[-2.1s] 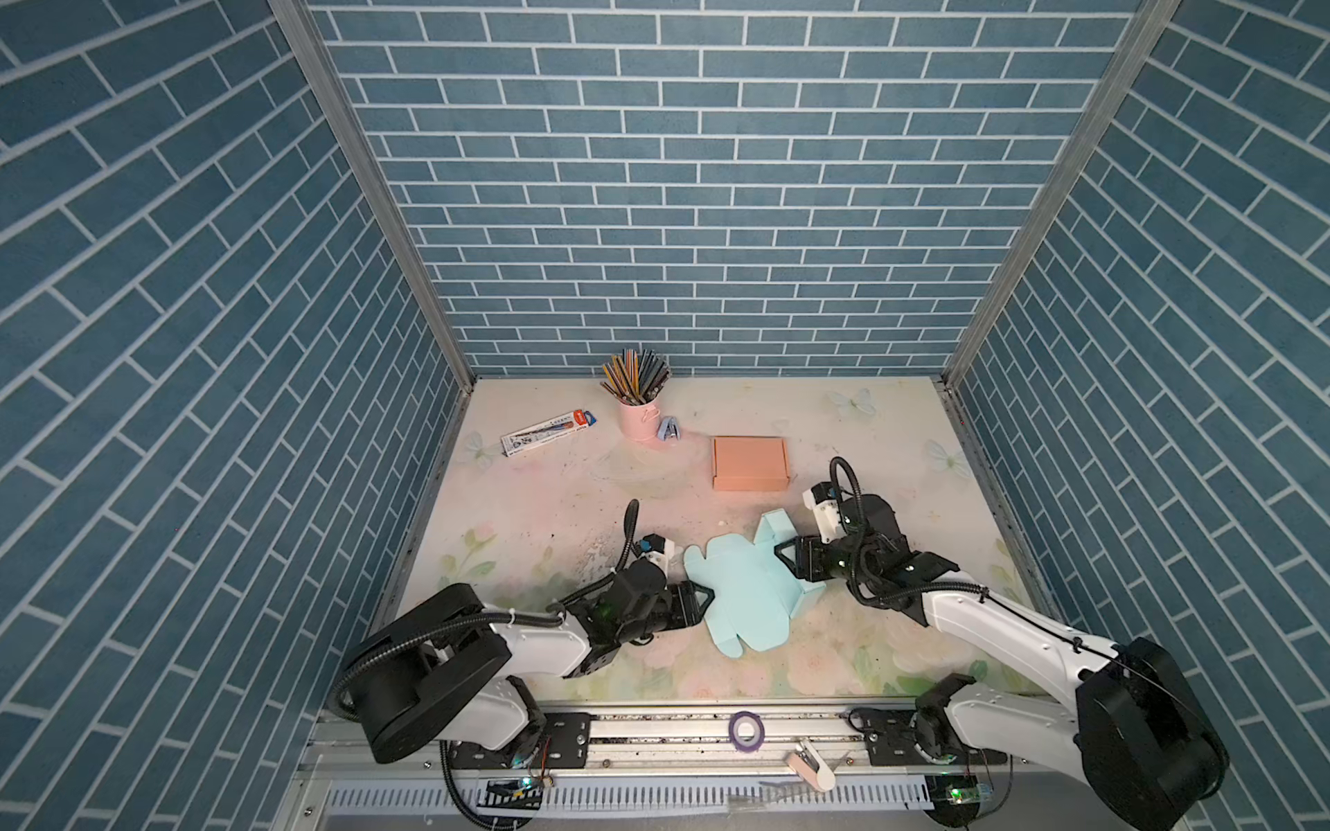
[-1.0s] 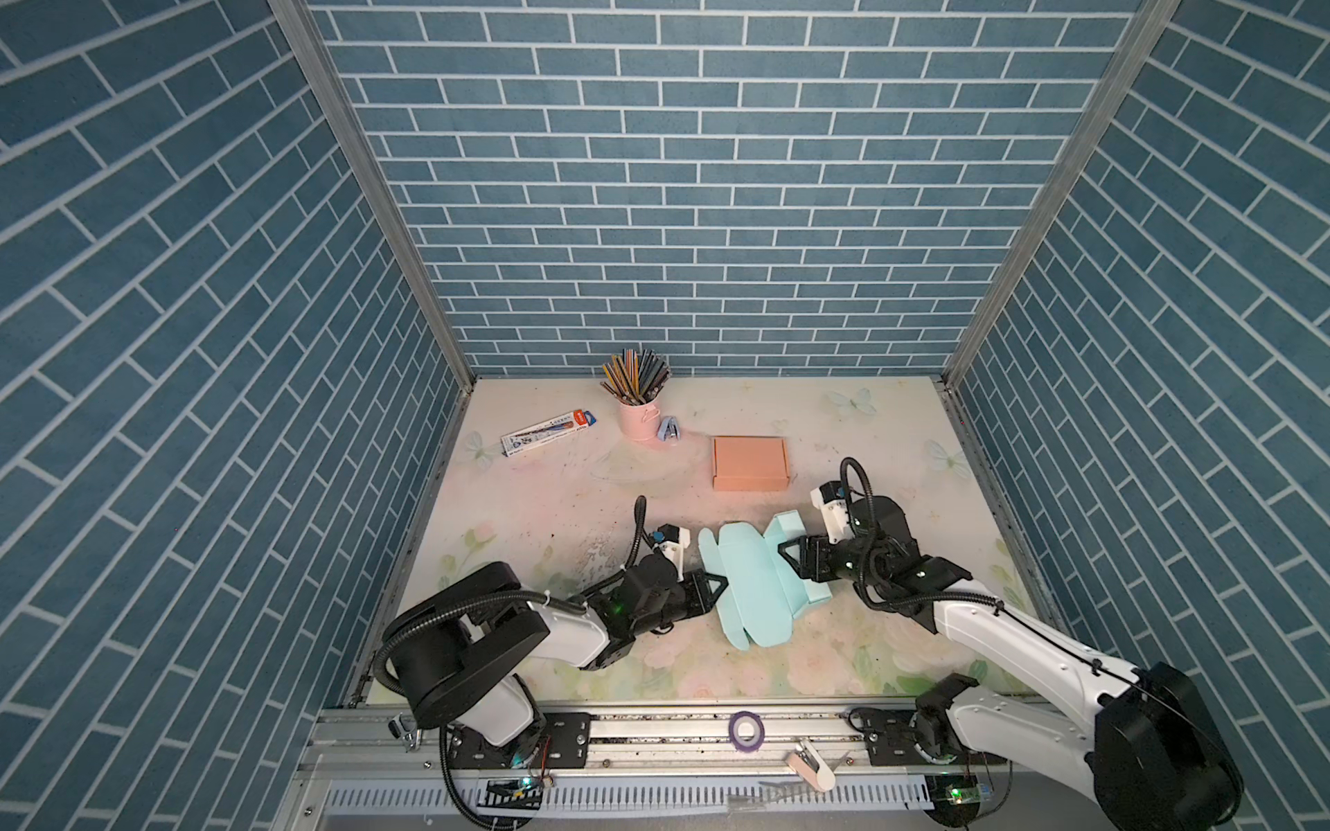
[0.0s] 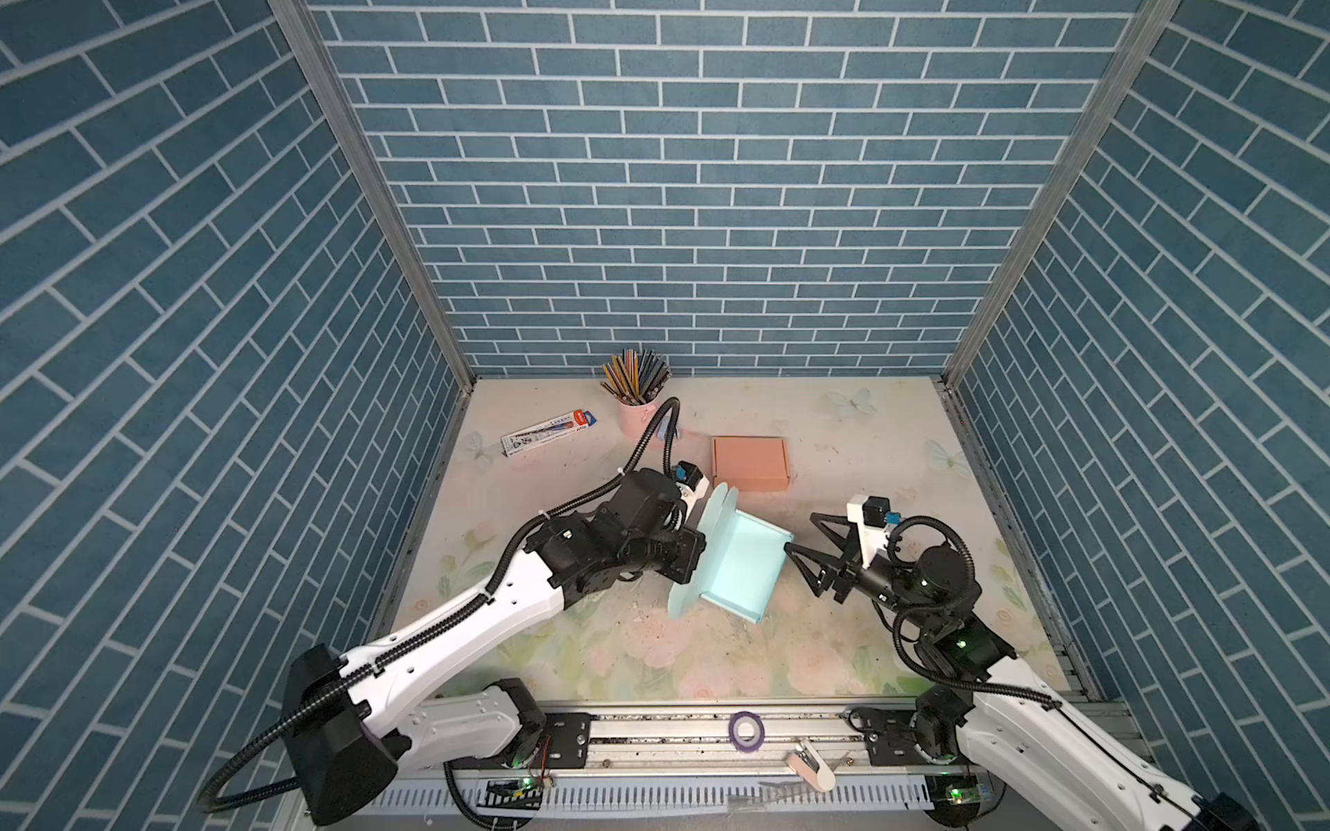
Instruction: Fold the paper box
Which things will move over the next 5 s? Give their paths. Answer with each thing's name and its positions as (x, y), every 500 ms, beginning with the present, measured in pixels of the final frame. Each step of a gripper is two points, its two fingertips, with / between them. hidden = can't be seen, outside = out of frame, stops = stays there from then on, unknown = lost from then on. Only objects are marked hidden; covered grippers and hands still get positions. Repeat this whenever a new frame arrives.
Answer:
light blue paper box: (734, 559) (704, 582) (695, 600) (693, 604) (690, 607) (684, 600) (690, 590) (700, 574) stops
robot's left gripper: (702, 544)/(704, 545) (689, 558)/(691, 560) (691, 569)/(693, 571) (689, 565)/(691, 567) (685, 562)/(686, 565) (673, 552)/(693, 578) (626, 553)/(671, 575) (641, 544)/(680, 561) (649, 545)/(668, 554) (645, 551)/(658, 557) (646, 555)/(652, 557)
robot's right gripper: (786, 545)/(810, 518) (749, 546)/(762, 507) (731, 560)/(737, 519) (725, 564)/(728, 536) (725, 561)/(728, 545) (725, 557)/(726, 548) (735, 558)/(737, 549) (749, 539)/(753, 532) stops

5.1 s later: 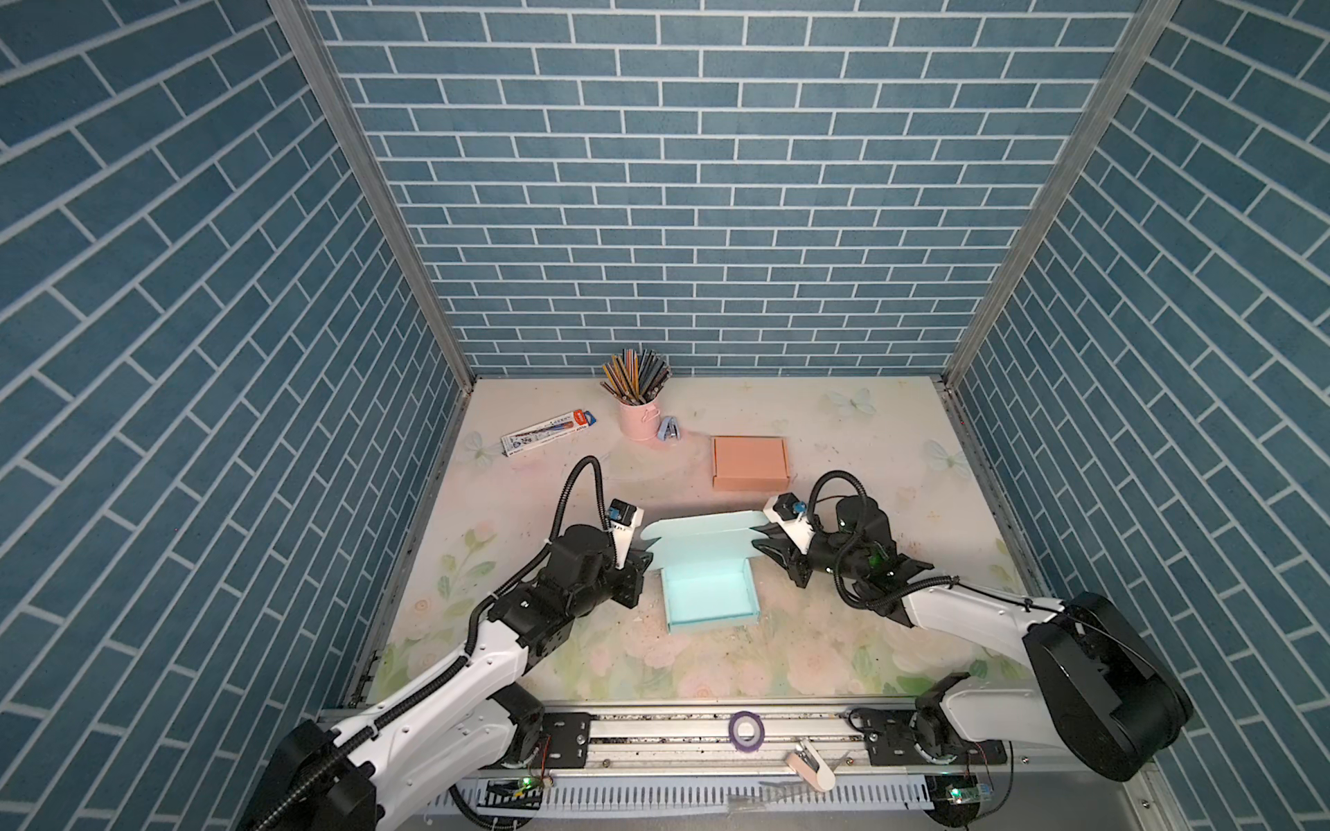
light blue paper box: (706, 571) (704, 561) (702, 544) (692, 532) (700, 525) (707, 524) (713, 526) (717, 524) (721, 524) stops
robot's left gripper: (647, 555)/(652, 557) (650, 548)/(654, 550) (651, 540)/(654, 542) (646, 529)/(648, 529) (656, 519)/(657, 519) (663, 516)/(664, 516) (669, 518)/(670, 519) (671, 516)/(672, 516) (679, 517)/(680, 517) stops
robot's right gripper: (753, 543)/(756, 537) (747, 534)/(751, 530) (739, 512)/(744, 508) (721, 504)/(728, 499) (720, 507)/(736, 497) (740, 511)/(748, 507) (746, 513)/(759, 508) stops

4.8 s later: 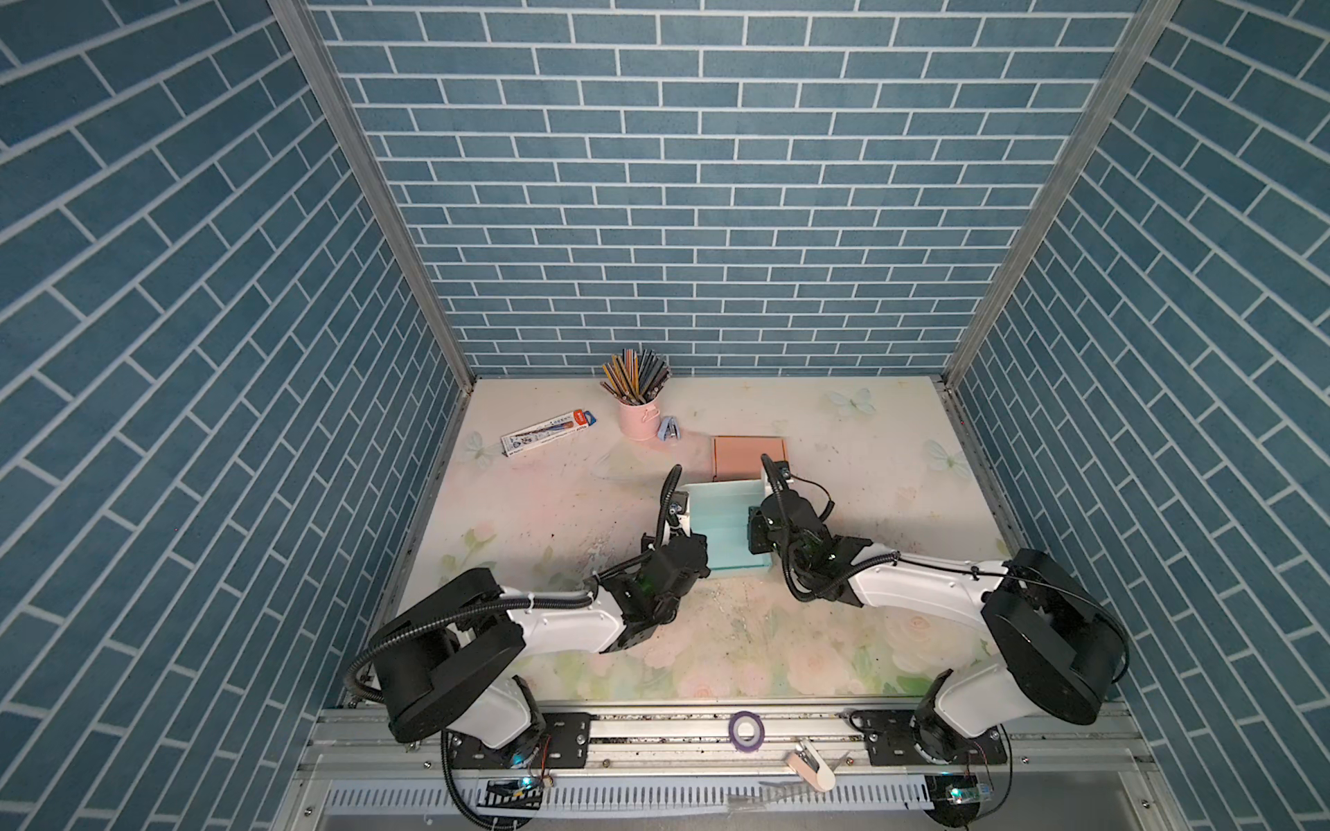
light blue paper box: (727, 526) (728, 528) (732, 532) (734, 540) (732, 545) (731, 547) (730, 548) (733, 550) (740, 553) stops
robot's left gripper: (687, 520)/(687, 520) (686, 527)/(687, 527) (691, 532)/(692, 532) (694, 536)/(694, 536) (695, 539)/(695, 539) (693, 540)/(693, 540) (692, 538)/(693, 538) (693, 547)/(694, 547) (700, 553)/(701, 553) stops
robot's right gripper: (749, 510)/(762, 509) (750, 513)/(761, 512) (756, 520)/(766, 519) (757, 523)/(768, 522) (759, 529)/(769, 528) (757, 532)/(767, 531) (756, 533)/(767, 532) (753, 540)/(768, 538) (758, 565)/(785, 558) (772, 552)/(798, 545) (763, 530)/(793, 523)

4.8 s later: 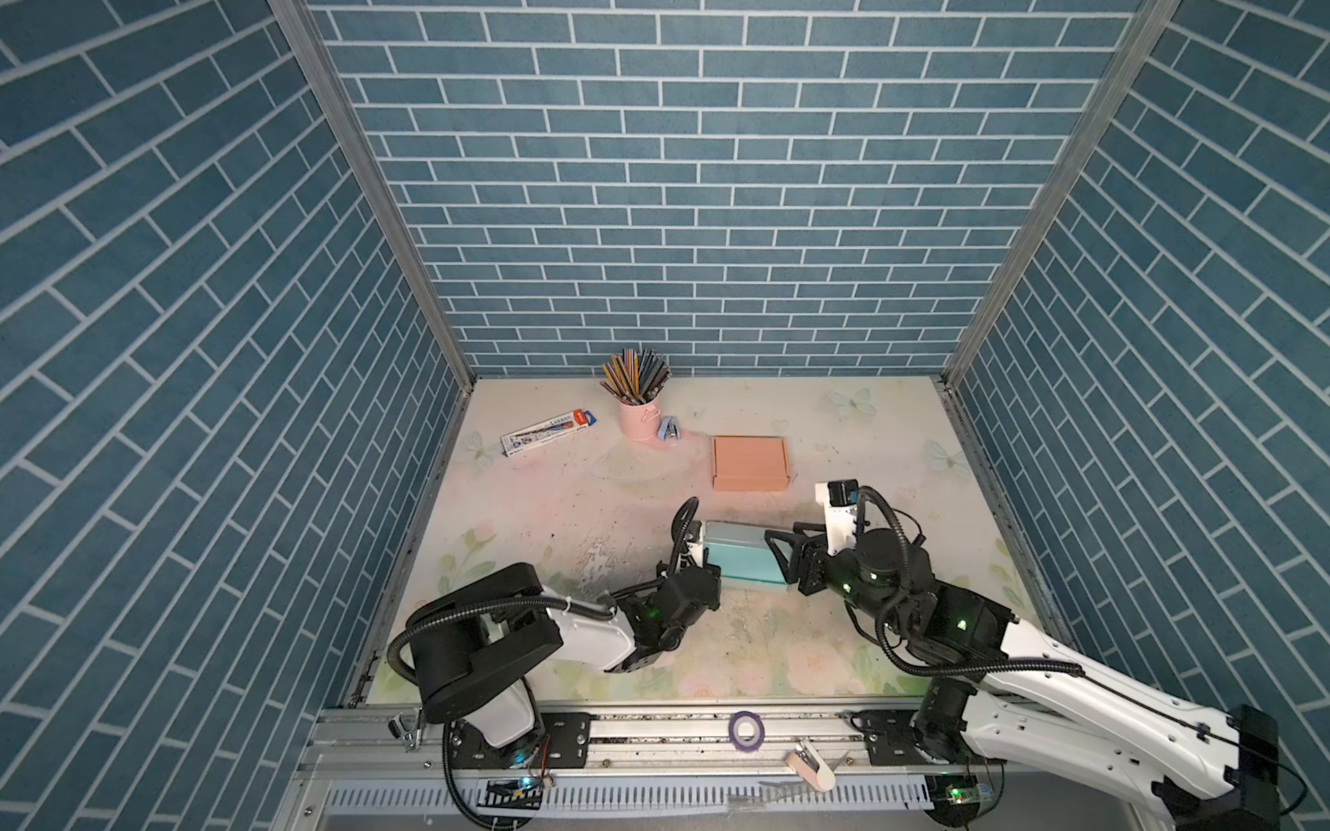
robot's left gripper: (706, 552)/(707, 552) (706, 553)/(707, 553) (696, 560)/(720, 569) (694, 594)/(734, 628) (676, 540)/(720, 561) (682, 532)/(718, 541) (687, 545)/(717, 552) (688, 548)/(715, 555) stops
robot's right gripper: (767, 534)/(793, 527) (772, 533)/(802, 530) (764, 553)/(791, 549) (764, 554)/(791, 550) (766, 558)/(793, 554) (767, 558)/(793, 555) (768, 562)/(794, 559) stops

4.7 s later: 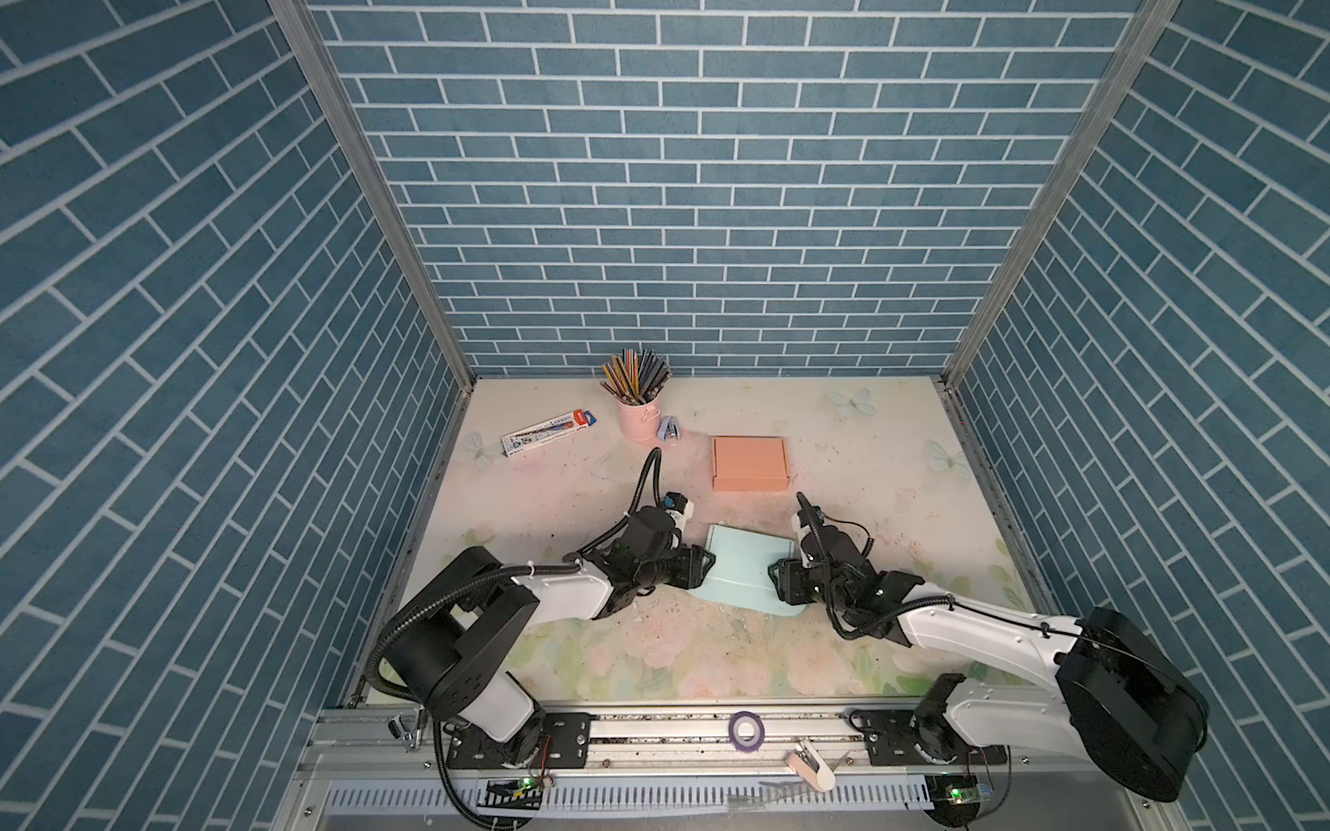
robot's left gripper: (689, 555)/(713, 560) (690, 556)/(713, 561) (687, 563)/(708, 568) (686, 565)/(705, 570) (684, 568)/(702, 573) (678, 564)/(698, 569) (678, 577)/(700, 586) (677, 583)/(701, 592) (680, 583)/(706, 592) stops
robot's right gripper: (771, 570)/(797, 568) (772, 570)/(798, 568) (770, 567)/(795, 566) (755, 559)/(778, 557) (751, 554)/(774, 553) (763, 551)/(790, 549) (765, 564)/(794, 558) (764, 578)/(793, 569) (764, 590)/(792, 582) stops

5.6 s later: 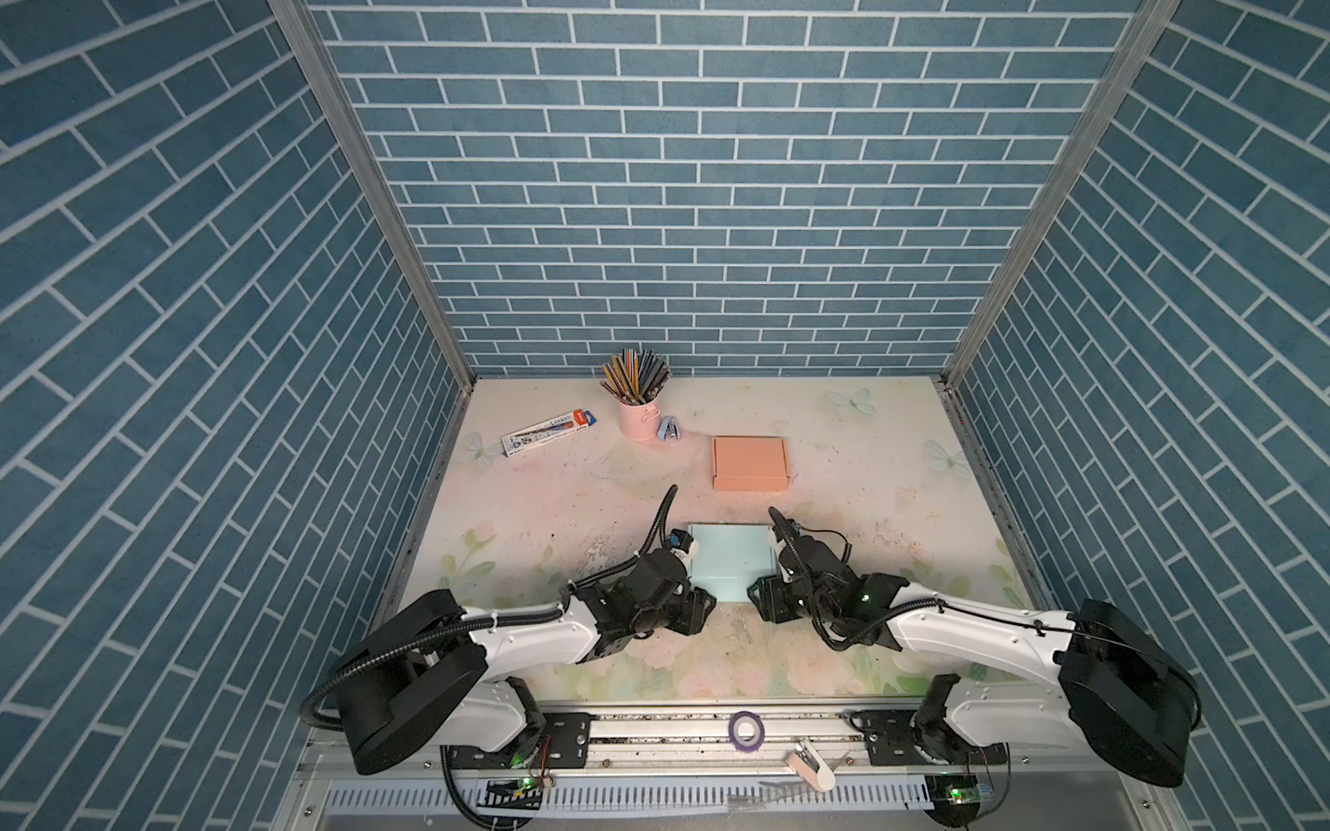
robot's left gripper: (690, 595)/(715, 603) (692, 598)/(714, 605) (692, 597)/(713, 604) (691, 596)/(713, 603) (686, 592)/(709, 600) (684, 594)/(707, 602) (689, 593)/(710, 600) (689, 595)/(710, 601) (687, 589)/(709, 596) (671, 561)/(696, 569) (680, 505)/(712, 515)

